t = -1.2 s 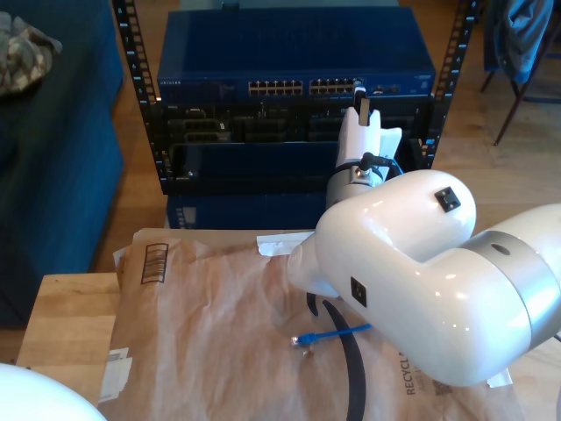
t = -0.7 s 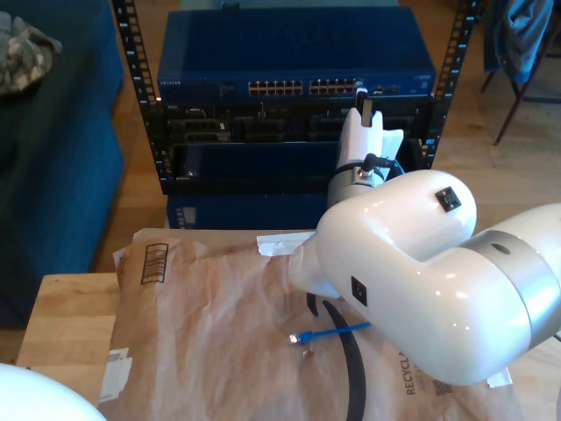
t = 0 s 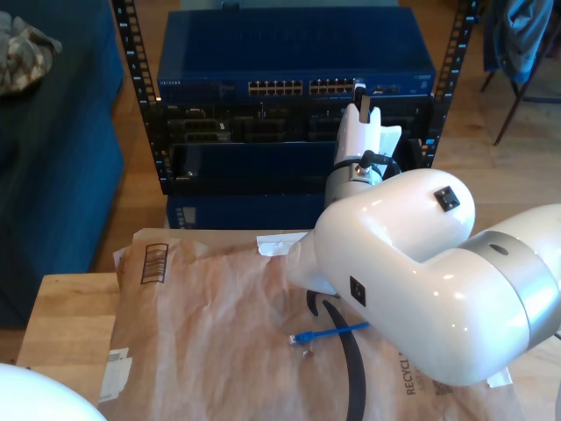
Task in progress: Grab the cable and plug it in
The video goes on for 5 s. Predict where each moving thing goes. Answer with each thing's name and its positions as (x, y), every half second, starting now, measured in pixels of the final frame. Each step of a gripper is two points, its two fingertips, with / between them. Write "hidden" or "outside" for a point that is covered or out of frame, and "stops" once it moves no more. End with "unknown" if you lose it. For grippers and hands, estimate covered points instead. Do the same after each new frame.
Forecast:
robot's right gripper: (359, 93)/(358, 97) (358, 91)/(357, 96) (360, 89)/(359, 93) (362, 89)/(359, 105) (417, 92)/(410, 127) (532, 97)/(524, 154) outside outside outside outside outside

